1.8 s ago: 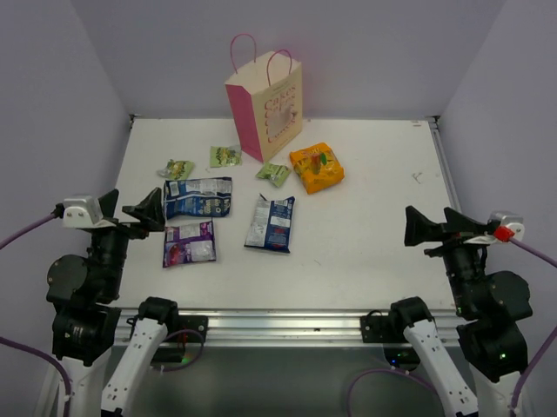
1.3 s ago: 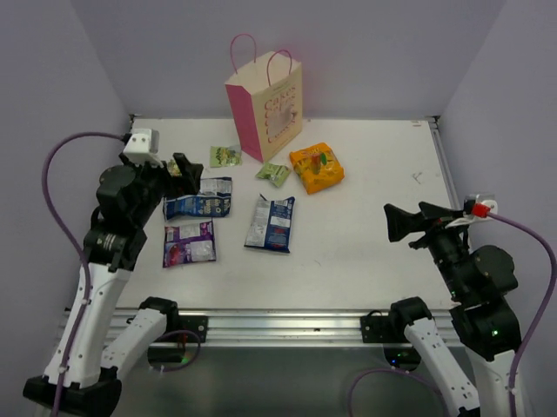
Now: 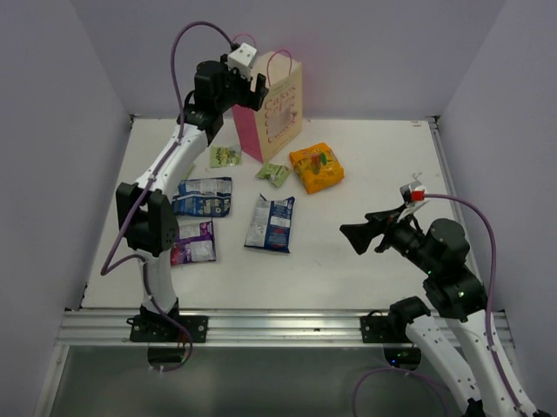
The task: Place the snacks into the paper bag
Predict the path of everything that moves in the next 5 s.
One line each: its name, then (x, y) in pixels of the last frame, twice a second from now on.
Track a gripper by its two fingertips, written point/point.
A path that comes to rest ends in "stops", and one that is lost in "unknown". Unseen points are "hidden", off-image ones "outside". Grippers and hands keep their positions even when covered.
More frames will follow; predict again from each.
pink and cream paper bag: (265, 105) (266, 105) (268, 106) (271, 100) (274, 84) (312, 147) (344, 202) (359, 224) stops
robot's left gripper: (246, 78)/(268, 90) (256, 76)/(272, 87) (265, 88)/(270, 92) (269, 87)/(269, 87) (271, 72)/(271, 72) (320, 127)/(320, 127) (353, 187)/(353, 187) (365, 210)/(370, 214) (360, 206)/(384, 230) (329, 175)/(359, 199) (236, 170)/(268, 177)
robot's right gripper: (342, 225)/(365, 214) (339, 227)/(361, 216) (339, 228)/(362, 217) (339, 228)/(362, 217) (348, 226)/(374, 218) (372, 225)/(401, 221) (387, 227)/(418, 226) (396, 228)/(428, 229) (403, 232)/(435, 234) (371, 229)/(400, 227) (372, 213)/(401, 220)

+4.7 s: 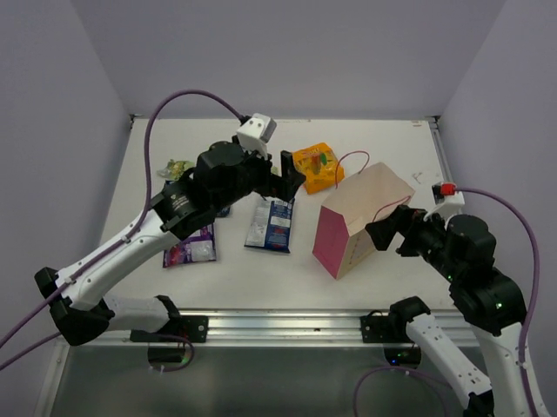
pink and cream paper bag: (360, 221) (360, 221) (363, 214) (366, 208) (371, 203) (372, 202) (374, 203) (380, 202) (382, 202) (384, 200) (389, 202)
robot's left gripper: (273, 164)/(304, 177) (219, 171)/(253, 176) (206, 175)/(240, 180) (207, 176)/(241, 182) (221, 178)/(253, 187) (226, 180)/(257, 188) (221, 181)/(253, 187) (228, 180)/(259, 187) (245, 177)/(274, 184) (266, 172)/(293, 177) (287, 172)/(310, 174)
robot's right gripper: (368, 224)/(397, 225) (369, 208)/(398, 216) (374, 203)/(401, 209) (376, 180)/(403, 178) (391, 171)/(421, 173) (389, 189)/(414, 193) (392, 200)/(405, 203) (403, 195)/(409, 196) (405, 194)/(405, 194) (411, 191)/(411, 191) (416, 194)/(416, 194)

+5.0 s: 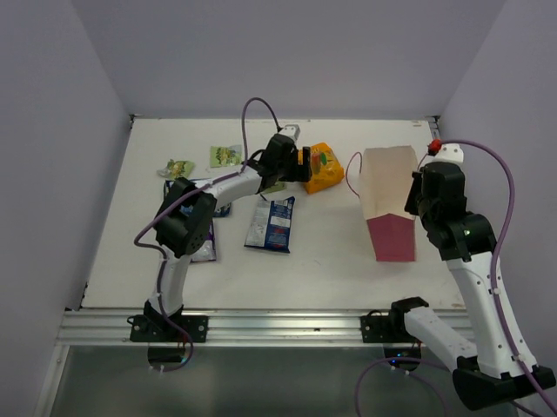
pink and cream paper bag: (390, 202) (390, 204) (392, 204) (394, 204) (394, 204) (392, 204) (390, 206) (387, 215) (384, 219) (386, 225) (385, 223)
orange snack bag: (317, 168) (318, 168) (318, 188) (317, 207) (314, 218) (302, 201) (305, 198) stops
navy and white snack bag: (271, 224) (271, 224) (271, 224) (271, 224) (267, 223) (248, 214) stops
robot's left gripper: (288, 172)/(310, 174) (301, 177)/(312, 176) (305, 195)/(306, 195) (310, 221)/(310, 221) (296, 225)/(296, 225) (280, 192)/(283, 194) (263, 206)/(287, 204) (276, 218)/(297, 205) (282, 220)/(301, 206) (287, 215)/(304, 201) (292, 212)/(300, 205)
robot's right gripper: (417, 194)/(417, 194) (417, 195)/(417, 195) (420, 196)/(420, 196) (423, 199)/(423, 199) (422, 201)/(422, 201) (420, 201)/(420, 201) (416, 201)/(416, 201) (414, 202)/(415, 202) (410, 204)/(411, 204) stops

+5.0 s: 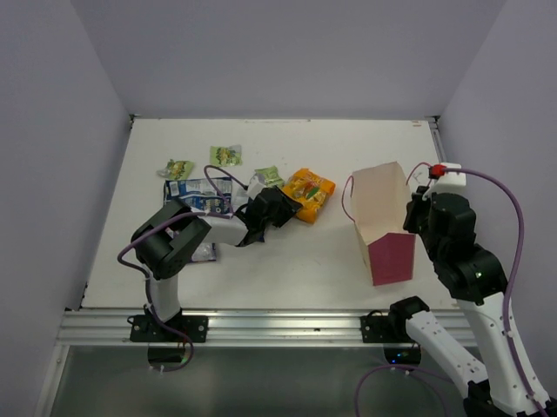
pink and cream paper bag: (385, 223) (385, 218) (386, 212) (395, 210) (398, 208) (395, 206) (391, 204) stops
orange snack bag: (307, 195) (306, 199) (300, 198) (291, 166) (286, 125) (301, 128) (317, 137) (338, 154) (344, 180) (351, 194) (355, 207)
robot's left gripper: (293, 211)/(300, 205) (291, 207)/(295, 205) (286, 195)/(289, 194) (279, 166)/(281, 165) (268, 116)/(270, 116) (283, 119)/(284, 118) (305, 129)/(306, 129) (325, 141)/(326, 141) (334, 168)/(335, 167) (342, 183)/(342, 183) (347, 199)/(347, 198)
robot's right gripper: (409, 203)/(411, 203) (411, 200)/(411, 200) (413, 190)/(413, 190) (411, 189)/(411, 189) (401, 190)/(401, 190) (402, 187)/(402, 187) (398, 185)/(398, 185) (399, 184)/(399, 184) (399, 183)/(399, 183) (399, 183)/(399, 183) (397, 187)/(397, 187)

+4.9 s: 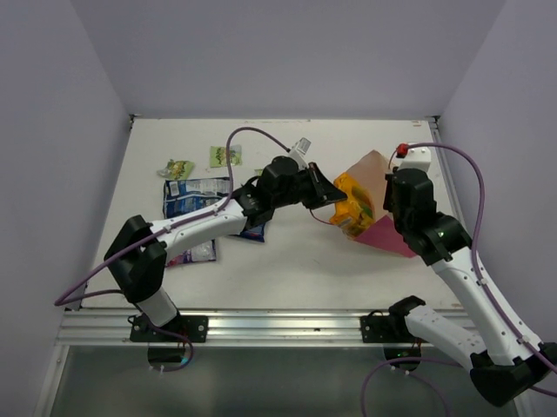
pink and cream paper bag: (389, 207) (392, 209) (393, 210) (393, 211) (390, 211) (386, 211) (382, 214) (379, 216) stops
orange snack bag: (353, 205) (363, 215) (368, 218) (373, 217) (380, 207) (380, 207) (376, 209) (373, 211) (370, 212) stops
robot's left gripper: (345, 196)/(346, 196) (355, 206)/(356, 206) (363, 216)/(365, 215) (365, 224)/(369, 222) (352, 217)/(370, 214) (285, 175)/(312, 174) (220, 206)/(247, 199) (192, 228)/(221, 221) (193, 240)/(221, 240) (195, 239)/(214, 241) (202, 243)/(202, 243)
robot's right gripper: (396, 187)/(396, 187) (396, 189)/(396, 189) (395, 190)/(395, 190) (394, 191)/(394, 191) (392, 192)/(392, 192) (389, 193)/(389, 193) (387, 197)/(387, 197) (382, 199)/(382, 199) stops

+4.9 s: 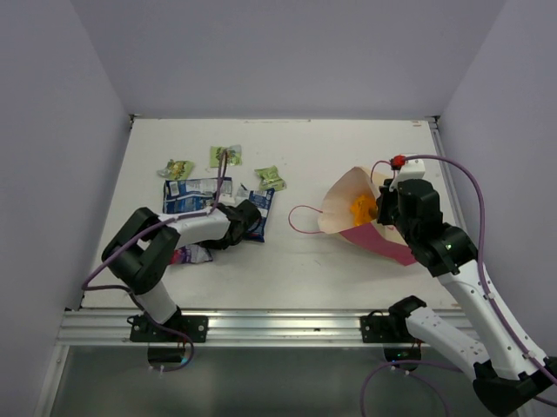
purple snack bag: (187, 243) (209, 231) (244, 199) (288, 184) (313, 186) (333, 192) (347, 198) (343, 207) (340, 216) (341, 224) (342, 226)
robot's left gripper: (200, 243)/(202, 243) (213, 225)/(214, 225) (237, 196)/(238, 196) (281, 180)/(281, 179) (312, 177)/(312, 177) (337, 190)/(337, 190) (346, 199)/(346, 199) (345, 211)/(346, 210) (323, 215)/(329, 214) (318, 229)/(335, 228) (325, 233)/(334, 232)
robot's right gripper: (379, 199)/(379, 199) (379, 199)/(379, 199) (378, 200)/(378, 200) (375, 200)/(375, 200) (372, 197)/(372, 197) stops

